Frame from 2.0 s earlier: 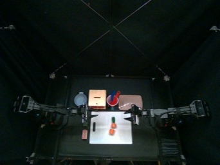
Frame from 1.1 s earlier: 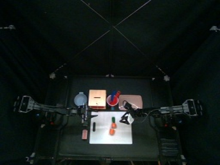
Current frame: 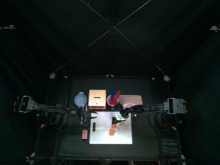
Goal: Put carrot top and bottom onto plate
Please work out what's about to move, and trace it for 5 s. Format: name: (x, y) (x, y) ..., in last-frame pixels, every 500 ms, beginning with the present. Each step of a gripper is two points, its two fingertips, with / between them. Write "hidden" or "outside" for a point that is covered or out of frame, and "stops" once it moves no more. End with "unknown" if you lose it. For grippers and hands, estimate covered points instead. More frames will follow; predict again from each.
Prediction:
robot's right gripper: (112, 123)/(117, 122) (114, 122)/(120, 120) (111, 124)/(118, 123) (110, 125)/(117, 124) (110, 125)/(117, 124) (110, 126)/(117, 124) (109, 126)/(116, 124) (110, 125)/(116, 124) (120, 112)/(126, 110) (121, 103)/(126, 102) (120, 103)/(127, 102)

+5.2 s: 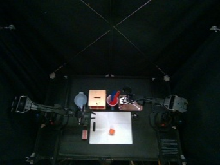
orange carrot bottom: (112, 132) (112, 132) (112, 132) (112, 131) hidden hidden hidden hidden hidden (125, 98) (125, 98)
robot's right gripper: (119, 106)/(126, 105) (114, 126)/(121, 125) (108, 130)/(116, 130) (109, 131)/(116, 130) (110, 128)/(116, 128) (121, 111)/(126, 111) (123, 102)/(129, 103) (124, 99)/(129, 99) (121, 98)/(128, 98) (123, 107)/(127, 104) (122, 115)/(123, 108)

